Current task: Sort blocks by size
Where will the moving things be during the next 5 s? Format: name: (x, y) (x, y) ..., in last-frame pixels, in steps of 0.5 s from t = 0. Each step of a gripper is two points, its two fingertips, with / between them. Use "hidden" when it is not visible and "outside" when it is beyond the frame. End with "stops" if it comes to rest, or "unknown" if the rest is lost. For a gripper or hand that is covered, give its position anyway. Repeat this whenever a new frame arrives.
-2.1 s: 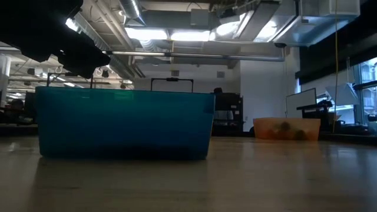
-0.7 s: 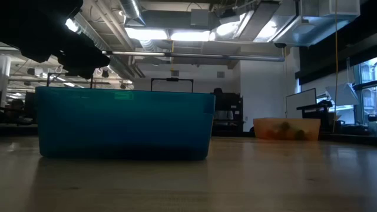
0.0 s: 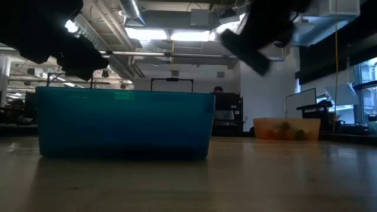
long dark block: (246, 52) (172, 48) (171, 101) (168, 144) stops
robot's left gripper: (106, 63)/(84, 48) (96, 69)/(74, 55) (96, 70)/(74, 56) (97, 69)/(75, 55) (97, 68)/(75, 53) (99, 68)/(78, 54) (100, 68)/(79, 55) (100, 68)/(79, 55) (99, 69)/(79, 55) (100, 69)/(80, 55) (99, 71)/(79, 58)
robot's right gripper: (245, 53)/(247, 61) (169, 43)/(172, 50) (174, 85)/(177, 90) (176, 58)/(181, 72) (223, 79)/(223, 87) (371, 88)/(357, 96) outside outside stops

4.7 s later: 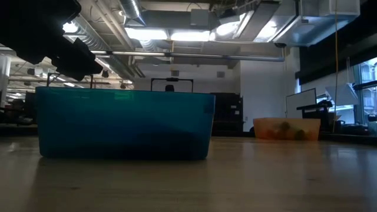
robot's right gripper: outside outside outside outside outside outside outside outside (340, 107)/(346, 110) (206, 50)/(210, 58) (159, 72)/(163, 79)

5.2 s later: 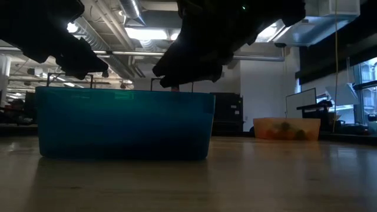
robot's left gripper: (105, 67)/(88, 54) (123, 59)/(112, 49) (134, 59)/(133, 57) (125, 68)/(125, 67) (117, 77)/(117, 77) (116, 69)/(116, 69) (116, 67)/(116, 67) (116, 77)/(116, 77) (117, 68)/(117, 68) (114, 69)/(114, 69) (111, 80)/(111, 80)
robot's right gripper: (158, 76)/(164, 86) (189, 56)/(192, 67) (204, 69)/(204, 72) (232, 75)/(232, 75) (267, 67)/(267, 68) (288, 64)/(287, 65) (295, 58)/(294, 59) stops

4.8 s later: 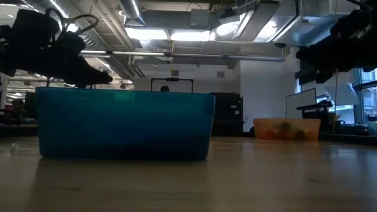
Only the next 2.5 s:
robot's left gripper: (112, 79)/(112, 79) (110, 84)/(110, 84) (105, 95)/(105, 95) stops

